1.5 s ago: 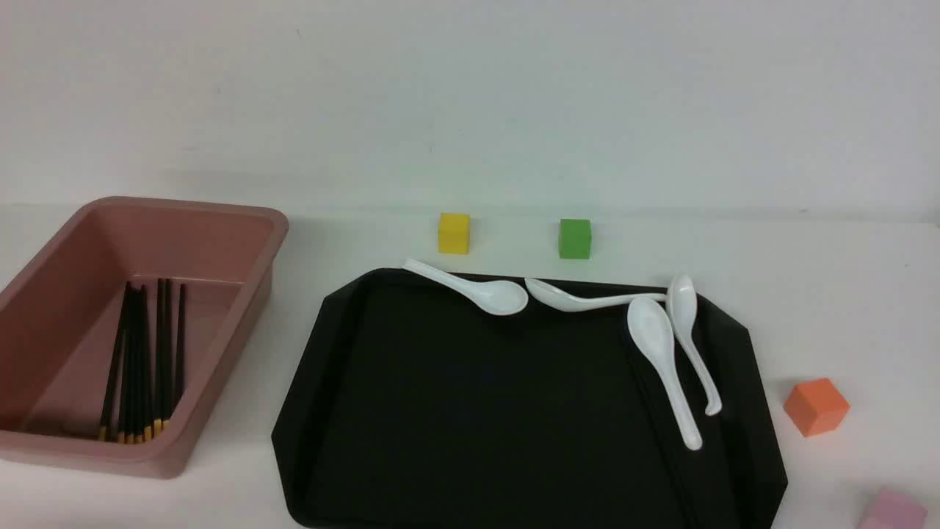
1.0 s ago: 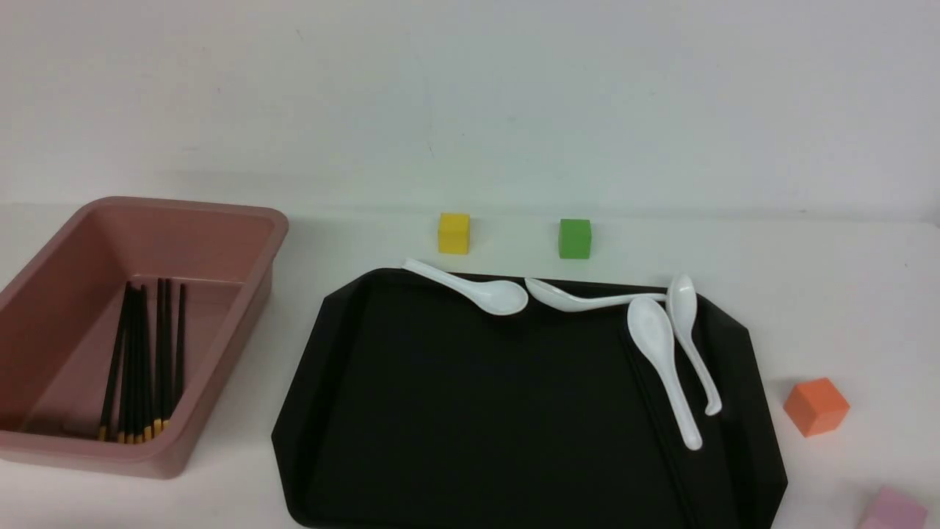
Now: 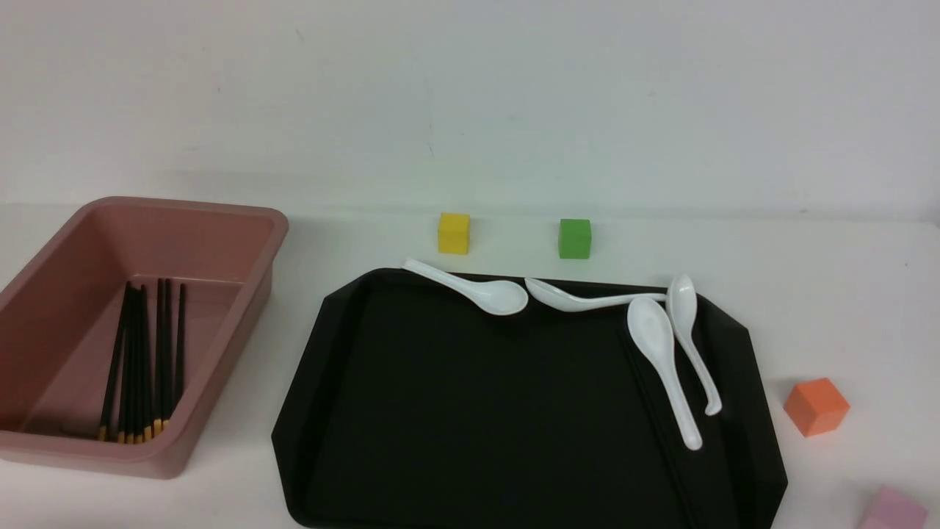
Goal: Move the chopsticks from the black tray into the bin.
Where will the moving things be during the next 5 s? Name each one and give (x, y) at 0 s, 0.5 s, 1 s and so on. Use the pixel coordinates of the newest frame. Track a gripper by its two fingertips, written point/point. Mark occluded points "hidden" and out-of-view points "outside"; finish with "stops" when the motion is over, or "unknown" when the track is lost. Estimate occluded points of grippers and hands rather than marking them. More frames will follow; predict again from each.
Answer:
black chopstick: (662, 439) (662, 439) (662, 439) (662, 439) (662, 439) (662, 439) (662, 441) (658, 446) (610, 408) (497, 304) (183, 206)
robot's right gripper: outside outside outside outside outside (701, 499)/(719, 494) (662, 502)/(702, 492) (663, 512)/(703, 503) (683, 511)/(697, 508) (579, 416)/(593, 414) (188, 310)/(205, 308)

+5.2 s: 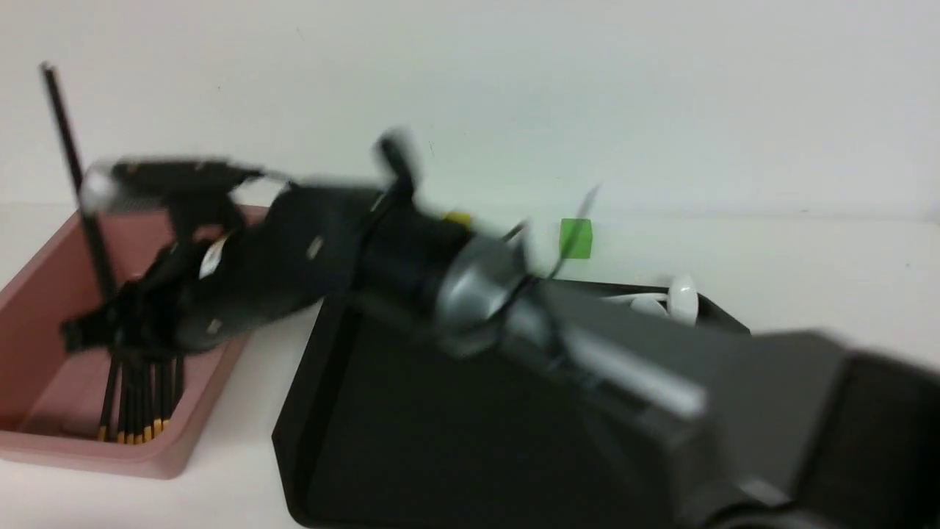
black chopstick: (91, 235) (125, 289) (159, 343) (166, 354) stops
robot's right gripper: (117, 337)/(134, 333) (109, 375)/(141, 365) (207, 387)/(216, 381) (356, 313)/(357, 312) (752, 493)/(753, 491) outside outside outside outside outside outside

